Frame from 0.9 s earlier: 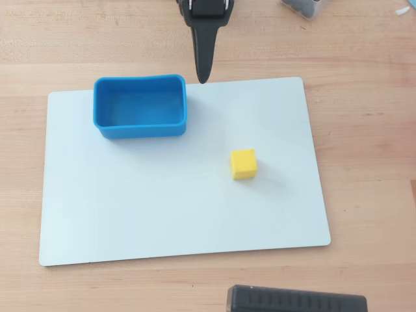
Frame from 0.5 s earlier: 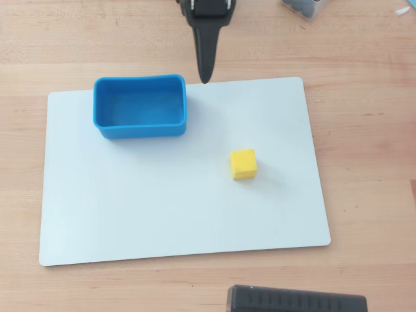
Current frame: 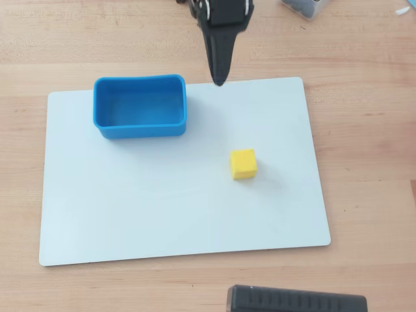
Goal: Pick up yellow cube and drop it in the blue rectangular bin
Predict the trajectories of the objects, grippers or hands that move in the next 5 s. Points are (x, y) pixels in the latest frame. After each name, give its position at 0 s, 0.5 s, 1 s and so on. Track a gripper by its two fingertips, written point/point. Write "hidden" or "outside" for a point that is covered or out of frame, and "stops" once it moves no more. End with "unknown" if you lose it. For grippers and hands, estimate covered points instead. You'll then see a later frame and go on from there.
yellow cube: (243, 164) (243, 164) (243, 164) (243, 164) (243, 164) (242, 161) (235, 147) (228, 132) (208, 117) (168, 100) (138, 91)
gripper: (220, 86)/(220, 86) (233, 115)/(233, 116) (246, 137)/(246, 137) (246, 148)/(250, 159) (248, 150)/(255, 172) (245, 149)/(250, 172) (243, 150)/(245, 163) (243, 146)/(246, 160) (207, 104)/(207, 116) (156, 86)/(152, 96) (140, 89)/(136, 99)

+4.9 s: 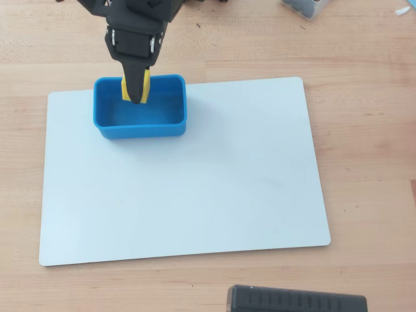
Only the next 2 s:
yellow cube: (136, 86) (144, 113) stops
gripper: (142, 87)/(138, 97) (140, 88)/(135, 101) (180, 62)/(180, 63) (200, 79)/(200, 79) (205, 82)/(205, 82)

